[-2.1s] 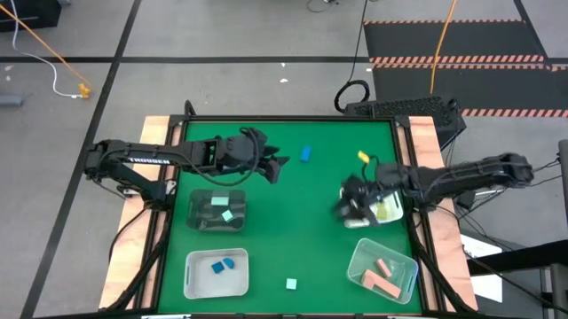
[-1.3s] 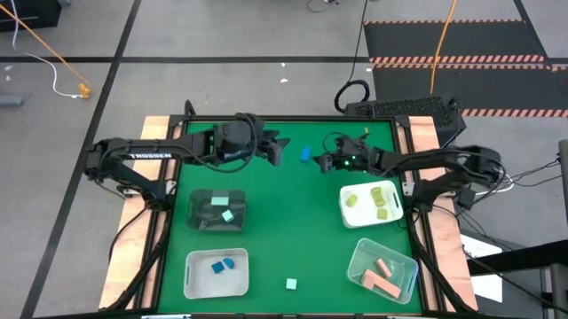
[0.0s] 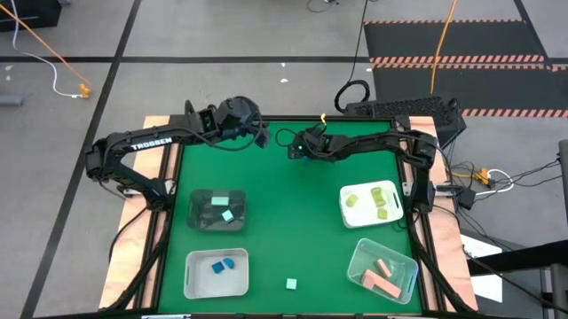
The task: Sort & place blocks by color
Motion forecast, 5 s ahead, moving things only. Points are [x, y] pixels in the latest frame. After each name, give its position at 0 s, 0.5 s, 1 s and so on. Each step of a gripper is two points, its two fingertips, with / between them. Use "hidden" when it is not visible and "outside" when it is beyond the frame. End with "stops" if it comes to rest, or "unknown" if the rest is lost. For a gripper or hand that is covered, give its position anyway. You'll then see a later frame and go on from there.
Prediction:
blue rectangular block: [305, 154] [317, 157] [317, 159] hidden hidden hidden hidden [298, 144] [298, 149] [299, 154] [300, 158]
robot's left gripper: [258, 114]/[269, 122] [256, 111]/[266, 120] [255, 114]/[266, 122] [253, 117]/[263, 125] [253, 117]/[263, 126] [250, 120]/[260, 129] [257, 132]/[268, 138] [278, 145]/[287, 147] [291, 153]/[300, 153] [295, 154]/[299, 153] [297, 154]/[299, 154]
robot's right gripper: [297, 149]/[309, 149] [303, 144]/[314, 144] [306, 148]/[316, 147] [311, 156]/[324, 157] [312, 158]/[324, 159] [321, 161]/[327, 160] [314, 159]/[319, 156] [299, 151]/[303, 145] [293, 156]/[296, 149] [296, 160]/[298, 154] [298, 163]/[303, 151]

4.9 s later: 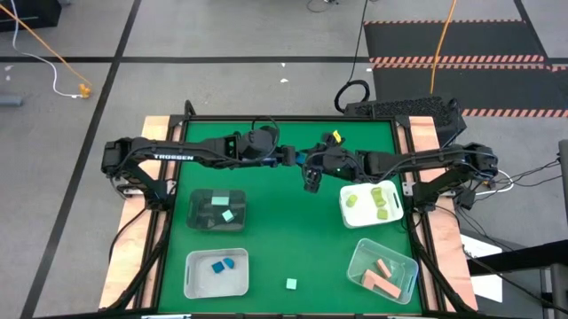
blue rectangular block: [299, 158] [294, 183] [256, 256] [226, 274] hidden hidden hidden hidden hidden hidden hidden
robot's left gripper: [297, 153]/[299, 153] [295, 163]/[297, 163] [260, 251]/[262, 252] [220, 273]/[223, 273] [222, 262]/[226, 263] [219, 263]/[227, 268] [242, 281]/[251, 289] [261, 286]/[266, 296] [263, 286]/[268, 295] [267, 279]/[272, 289] [268, 276]/[273, 285]
robot's right gripper: [296, 162]/[300, 151] [321, 167]/[327, 154] [324, 176]/[330, 163] [310, 194]/[312, 184] [314, 218]/[313, 209] [310, 239]/[309, 229] [286, 254]/[288, 238] [289, 280]/[287, 264] [288, 289]/[284, 273] [288, 290]/[284, 274] [284, 284]/[283, 273]

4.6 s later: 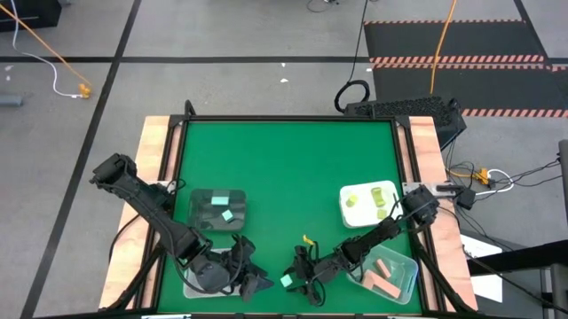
mint green cube: [287, 280] [285, 275] [286, 252] [294, 231] [303, 211] [312, 191] [312, 183] [311, 179] [310, 181] [310, 178] [309, 162]
robot's left gripper: [268, 277]/[273, 286] [268, 276]/[273, 285] [275, 262]/[281, 271] [288, 233]/[295, 242] [296, 203]/[302, 211] [300, 179]/[307, 183] [307, 172]/[312, 175] [309, 174]/[314, 177] [311, 179]/[314, 181] [311, 178]/[314, 180] [311, 157]/[314, 158]
robot's right gripper: [287, 291]/[283, 275] [283, 281]/[282, 274] [282, 261]/[282, 254] [297, 212]/[300, 204] [309, 197]/[312, 189] [307, 191]/[311, 183] [306, 182]/[310, 174] [307, 178]/[312, 171] [306, 181]/[310, 173] [305, 182]/[311, 171] [308, 182]/[318, 167]

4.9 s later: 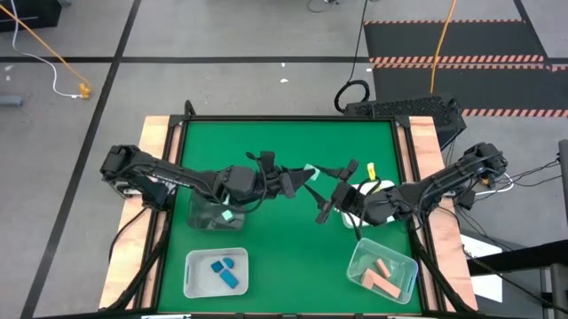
mint green cube: [311, 172] [304, 134] [293, 162] hidden hidden hidden [217, 223] stops
robot's left gripper: [311, 166]/[314, 168] [303, 131]/[307, 131] [291, 158]/[297, 158] [238, 174]/[245, 174] [208, 198]/[216, 200] [219, 214]/[226, 215] [216, 212]/[229, 216] [229, 189]/[238, 198] [227, 169]/[228, 188] [206, 148]/[212, 164] [188, 144]/[194, 160]
robot's right gripper: [305, 186]/[314, 170] [314, 176]/[323, 162] [322, 174]/[328, 161] [323, 169]/[329, 156] [327, 159]/[334, 148] [328, 157]/[336, 146] [328, 157]/[336, 146] [328, 157]/[335, 146] [330, 148]/[338, 139] [333, 140]/[341, 132] [333, 140]/[342, 131]

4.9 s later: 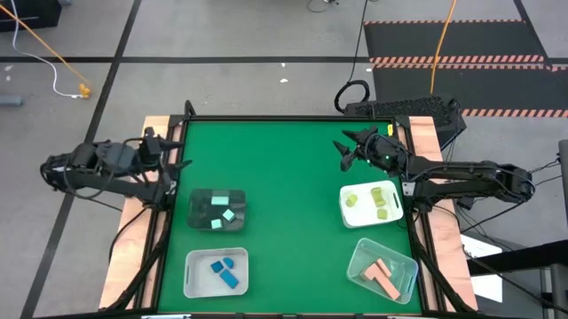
robot's left gripper: [188, 145]/[194, 161] [210, 147]/[216, 164] [223, 160]/[228, 174] [223, 160]/[227, 174] [223, 160]/[228, 175] [223, 160]/[228, 175] [223, 160]/[228, 175] [212, 148]/[218, 161] [189, 124]/[199, 133] [166, 113]/[179, 116] [145, 110]/[160, 109]
robot's right gripper: [333, 140]/[342, 131] [333, 140]/[342, 131] [333, 140]/[342, 131] [333, 140]/[342, 131] [343, 145]/[351, 136] [346, 148]/[354, 140] [348, 147]/[355, 139] [362, 139]/[368, 131] [384, 130]/[389, 122] [426, 113]/[434, 110] [453, 111]/[462, 111]

